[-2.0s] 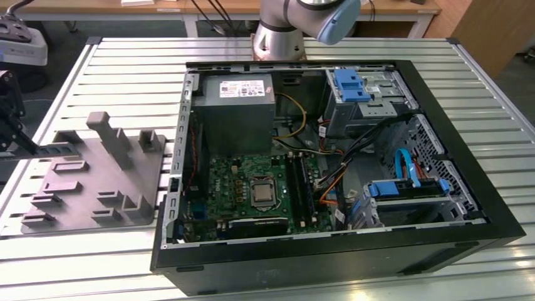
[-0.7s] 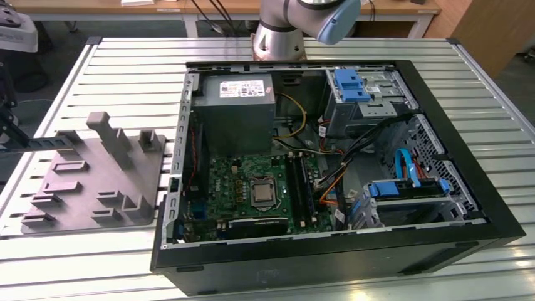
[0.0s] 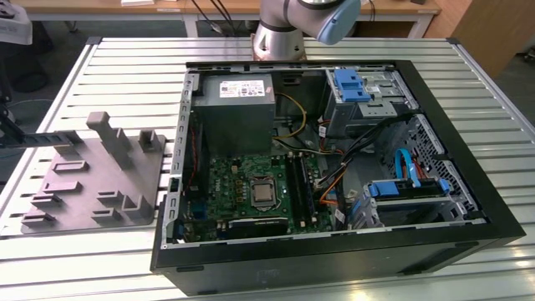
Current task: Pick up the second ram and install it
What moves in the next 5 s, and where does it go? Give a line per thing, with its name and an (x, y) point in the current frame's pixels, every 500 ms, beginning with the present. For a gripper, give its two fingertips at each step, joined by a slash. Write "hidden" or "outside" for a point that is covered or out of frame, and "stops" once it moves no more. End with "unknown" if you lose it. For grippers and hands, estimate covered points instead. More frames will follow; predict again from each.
blue RAM stick: (22, 140) (19, 138) (17, 135) (14, 133) (12, 131) (9, 129) (6, 126) (3, 123) (1, 119) (0, 116) (0, 112)
gripper: (16, 152)/(14, 154) (13, 149)/(12, 152) (11, 147)/(9, 149) (8, 145)/(7, 147) (6, 143)/(5, 145) (3, 141)/(2, 143) (0, 138)/outside outside outside outside outside

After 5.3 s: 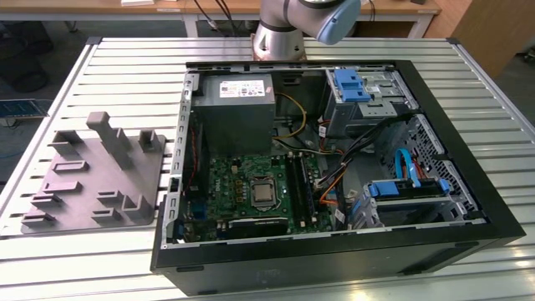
blue RAM stick: (0, 110) (0, 110) (2, 110) (5, 110) (24, 111) (43, 111) (61, 111) (76, 111) (90, 111) (103, 111) (116, 111)
gripper: outside outside outside (5, 120)/(4, 123) (27, 120)/(26, 123) (47, 120)/(46, 122) (64, 119)/(63, 122) (79, 119)/(78, 121) (93, 118)/(92, 121) (105, 118)/(105, 120) (118, 118)/(117, 120)

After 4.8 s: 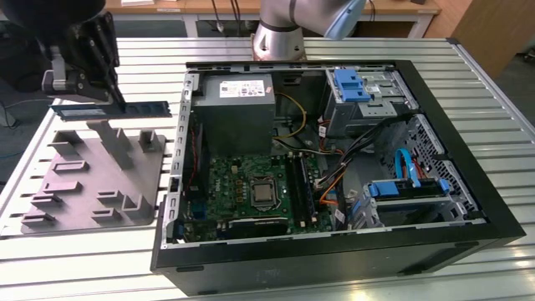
blue RAM stick: (111, 111) (123, 111) (134, 111) (145, 111) (156, 111) (167, 112) (177, 112) (189, 114) (200, 116) (212, 118) (224, 120)
gripper: (113, 118)/(113, 120) (125, 117)/(125, 120) (137, 117)/(137, 119) (148, 116)/(147, 119) (158, 116)/(158, 119) (169, 116)/(169, 119) (179, 117)/(179, 119) (189, 117)/(189, 119) (199, 118)/(199, 121) (213, 121)/(213, 123) (227, 124)/(227, 126)

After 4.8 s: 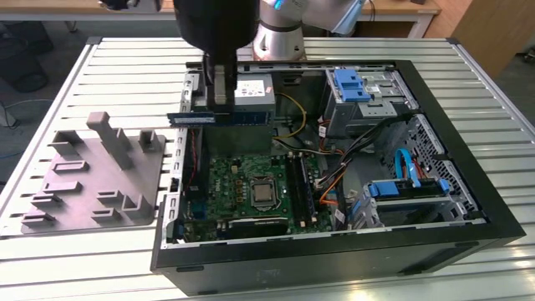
blue RAM stick: (219, 119) (232, 123) (245, 127) (252, 131) (260, 135) (267, 139) (273, 142) (278, 145) (281, 150) (283, 155) (283, 161)
gripper: (222, 122)/(222, 125) (236, 126)/(236, 128) (249, 130)/(250, 132) (259, 133)/(260, 136) (269, 137)/(269, 139) (275, 140)/(275, 143) (279, 144)/(280, 146) (284, 147)/(284, 149) (288, 151)/(288, 153) (289, 157)/(289, 159) (289, 163)/(290, 165)

